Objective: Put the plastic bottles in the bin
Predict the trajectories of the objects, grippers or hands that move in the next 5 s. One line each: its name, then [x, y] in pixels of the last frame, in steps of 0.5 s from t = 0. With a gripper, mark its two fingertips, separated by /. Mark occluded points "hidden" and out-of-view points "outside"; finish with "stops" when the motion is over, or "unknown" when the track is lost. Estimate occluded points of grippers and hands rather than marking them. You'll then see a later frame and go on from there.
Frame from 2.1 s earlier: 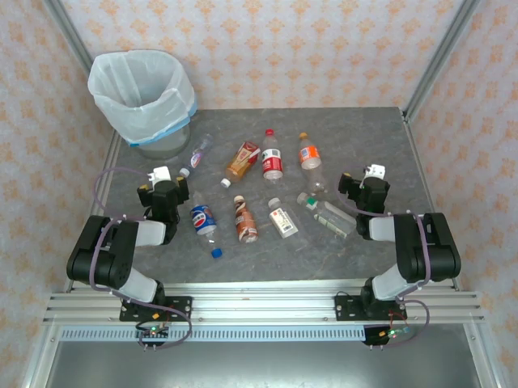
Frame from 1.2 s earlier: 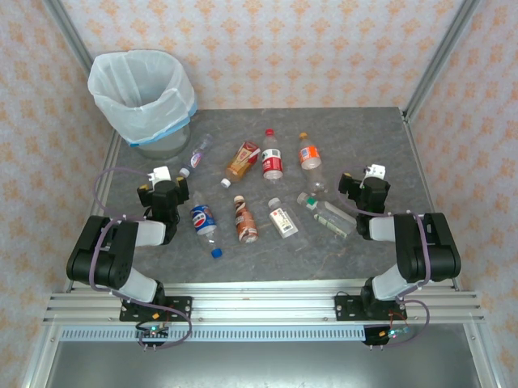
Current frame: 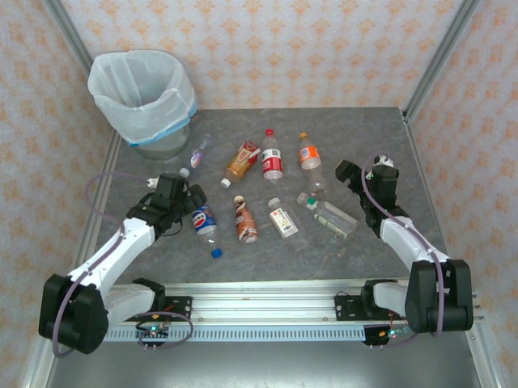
Pepsi bottle with blue cap: [205, 224] [205, 224] [204, 224] [203, 222] [204, 211] [203, 175] [188, 114] [150, 61] [137, 43] hidden hidden
robot's left gripper: [172, 209]/[197, 194] [193, 227]/[220, 217] [192, 228]/[216, 220] [195, 226]/[212, 221] [199, 212]/[214, 209] [197, 175]/[212, 170] [182, 108]/[198, 103] [138, 60]/[157, 53] [118, 38]/[135, 29] [130, 72]/[146, 64] [135, 85]/[156, 76]
robot's right gripper: [343, 165]/[365, 178] [329, 162]/[350, 173] [328, 165]/[350, 175] [325, 161]/[347, 171] [318, 162]/[340, 170] [296, 156]/[317, 159] [291, 154]/[312, 156] [295, 151]/[317, 153] [299, 158]/[321, 160] stops

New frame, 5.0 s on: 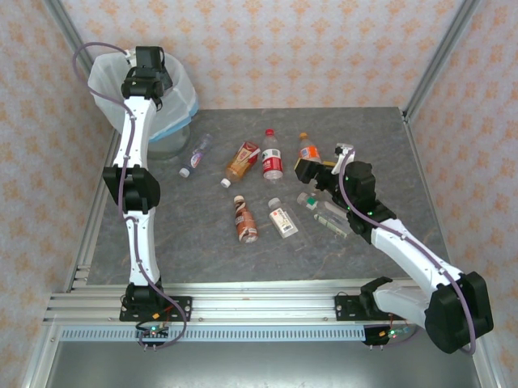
clear bottle with green neck band: [329, 216] [329, 216] [329, 216] [327, 218] [327, 219] [327, 219] [326, 219] [323, 213] [315, 198] [301, 185] [267, 178]
bottle with orange label: [312, 164] [312, 164] [312, 164] [312, 164] [317, 163] [319, 163] [321, 162] stops
robot's left gripper: [135, 86]/[156, 76] [134, 74]/[162, 60] [145, 92]/[173, 77] [182, 123]/[207, 110] [184, 139]/[211, 129] [182, 144]/[209, 134] [184, 147]/[211, 137] [183, 148]/[211, 137] [184, 151]/[211, 140] [187, 152]/[213, 141] [203, 153]/[227, 144]
robot's right gripper: [300, 160]/[323, 164] [301, 167]/[325, 172] [314, 200]/[341, 206] [320, 215]/[349, 217] [317, 222]/[345, 222] [317, 236]/[346, 239] [315, 236]/[340, 238] [319, 234]/[333, 235] [317, 223]/[331, 224] [297, 205]/[308, 205] [262, 201]/[272, 198]

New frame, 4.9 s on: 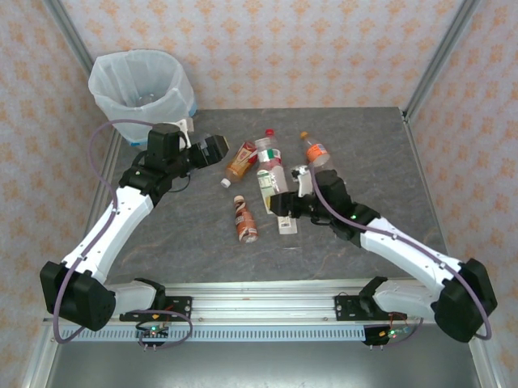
clear bottle with green neck band: [273, 177] [243, 183] [239, 183] [235, 183] [231, 183] [227, 183] [223, 177] [218, 156] [205, 124] [179, 88] [158, 65]
robot's left gripper: [199, 153]/[224, 143] [216, 155]/[237, 146] [226, 154]/[237, 150] [224, 149]/[233, 146] [218, 148]/[228, 145] [210, 152]/[221, 149] [206, 147]/[218, 144] [202, 122]/[214, 119] [190, 93]/[203, 90] [142, 55]/[156, 50] [104, 26]/[116, 17]
robot's right gripper: [269, 200]/[280, 197] [241, 204]/[251, 199] [238, 205]/[247, 200] [235, 202]/[244, 197] [236, 196]/[255, 187] [261, 186]/[287, 183] [284, 179]/[310, 185] [292, 181]/[317, 190] stops

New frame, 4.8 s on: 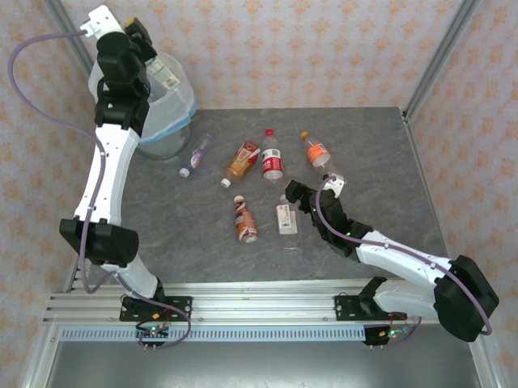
clear bottle with green neck band: [161, 65] [152, 65] [156, 79] [159, 93] [163, 108] hidden hidden [163, 108] stops
robot's left gripper: [114, 31]/[128, 23] [105, 36]/[116, 27] [120, 68]/[129, 59] [129, 93]/[144, 79] [126, 83]/[146, 64] [123, 80]/[145, 57] [141, 98]/[166, 78] [175, 149]/[202, 135] [195, 207]/[222, 195] [217, 227]/[245, 219] [233, 226]/[260, 222]
robot's right gripper: [295, 182]/[319, 191] [295, 181]/[319, 191] [291, 185]/[316, 193] [283, 188]/[308, 194] [285, 191]/[310, 196] [288, 189]/[313, 195] [294, 205]/[320, 211] [292, 209]/[319, 209] stops

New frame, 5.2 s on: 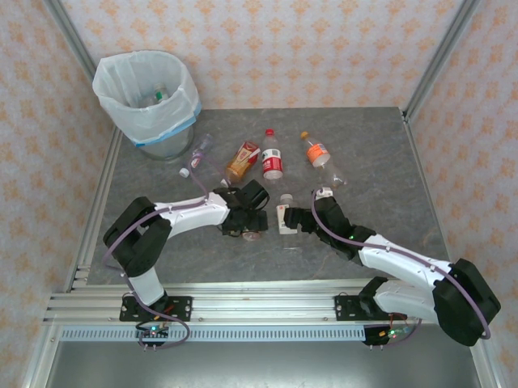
brown coffee bottle: [245, 219] [244, 217] [244, 210] [235, 191] [225, 168] [206, 131] [182, 83] [159, 63] [136, 60] [139, 86] [141, 105]
robot's left gripper: [235, 228]/[260, 225] [239, 229]/[256, 228] [241, 226]/[257, 225] [241, 209]/[257, 207] [222, 188]/[238, 184] [210, 148]/[226, 143] [184, 104]/[201, 98] [149, 71]/[165, 64] [129, 75]/[144, 68] [124, 82]/[140, 75] [115, 84]/[139, 72]
robot's right gripper: [290, 211]/[316, 212] [290, 211]/[316, 212] [285, 211]/[310, 212] [278, 215]/[300, 212] [275, 208]/[299, 200] [266, 193]/[290, 183] [264, 197]/[287, 185] [260, 196]/[282, 183] [259, 196]/[281, 184] [260, 192]/[283, 183] [282, 181]/[309, 176]

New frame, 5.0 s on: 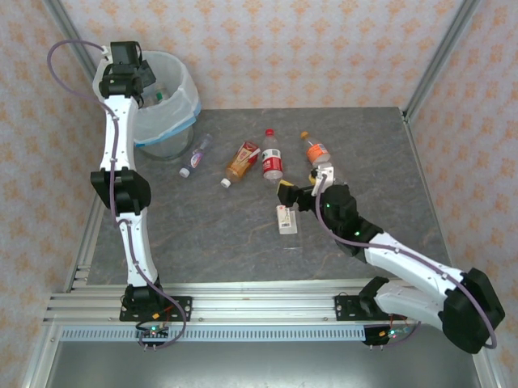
clear bottle with white label: [289, 222] [289, 222] [289, 222] [289, 222] [289, 222] [289, 222] [289, 222] [287, 219] [285, 217] [281, 212] [274, 207]
robot's left gripper: [115, 84]/[139, 73] [120, 76]/[148, 61] [149, 88]/[178, 76] [155, 107]/[183, 93] [165, 122]/[190, 107] [164, 146]/[189, 131] [161, 150]/[188, 136] [161, 152]/[188, 140] [166, 153]/[193, 142] [174, 153]/[200, 142] [187, 154]/[212, 146]
robot's right gripper: [283, 181]/[309, 176] [294, 183]/[321, 181] [297, 188]/[325, 190] [299, 200]/[327, 204] [294, 216]/[322, 218] [285, 234]/[312, 233] [277, 236]/[306, 234] [285, 239]/[309, 238] [286, 238]/[306, 237] [279, 230]/[298, 228] [265, 223]/[283, 219]

